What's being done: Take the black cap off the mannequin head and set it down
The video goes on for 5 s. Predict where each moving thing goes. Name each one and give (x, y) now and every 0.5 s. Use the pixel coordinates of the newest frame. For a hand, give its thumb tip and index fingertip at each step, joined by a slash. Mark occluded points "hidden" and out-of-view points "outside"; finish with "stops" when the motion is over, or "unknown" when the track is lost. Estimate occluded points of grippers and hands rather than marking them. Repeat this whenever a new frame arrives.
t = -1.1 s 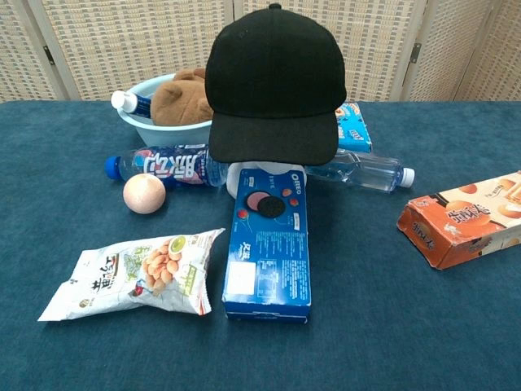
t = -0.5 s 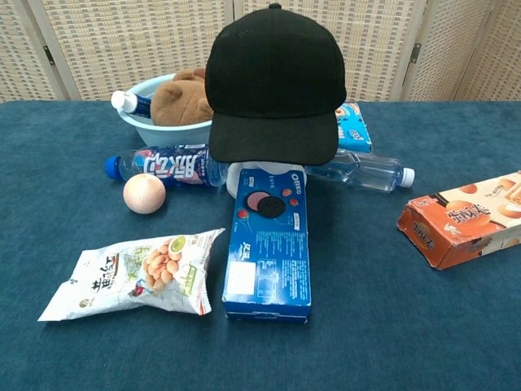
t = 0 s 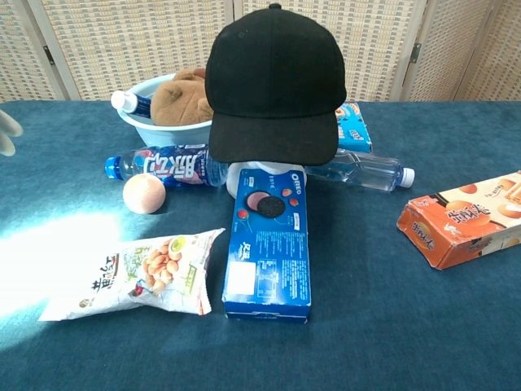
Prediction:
black baseball cap: (275, 88) (275, 88) (275, 88) (275, 88) (275, 88) (275, 87) (274, 84) (273, 73) (274, 56) (281, 40) (287, 33)
five-fingered robot hand: (10, 152)/(19, 132) (82, 175)/(128, 126) (160, 174)/(206, 122) (206, 175)/(250, 122) (236, 170)/(272, 121) (257, 161)/(282, 121) (269, 152)/(281, 124) (260, 129)/(259, 111) (252, 95)/(248, 80) (253, 67)/(245, 54) outside

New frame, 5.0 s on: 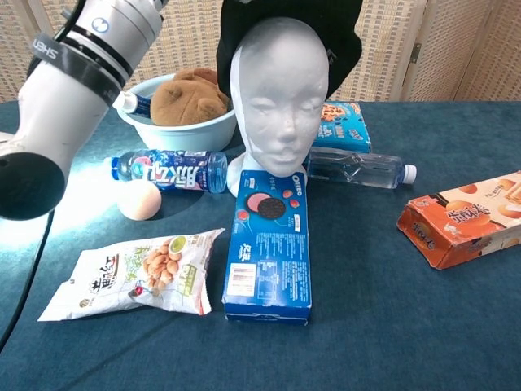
black baseball cap: (287, 33) (256, 11) (151, 5) (53, 34) (40, 90) (50, 134) (57, 149) (56, 161) (52, 177) stops
five-fingered robot hand: outside outside outside outside outside outside (25, 172)/(20, 161) (30, 212)/(28, 198) (17, 245)/(19, 220) (2, 236)/(46, 190) outside

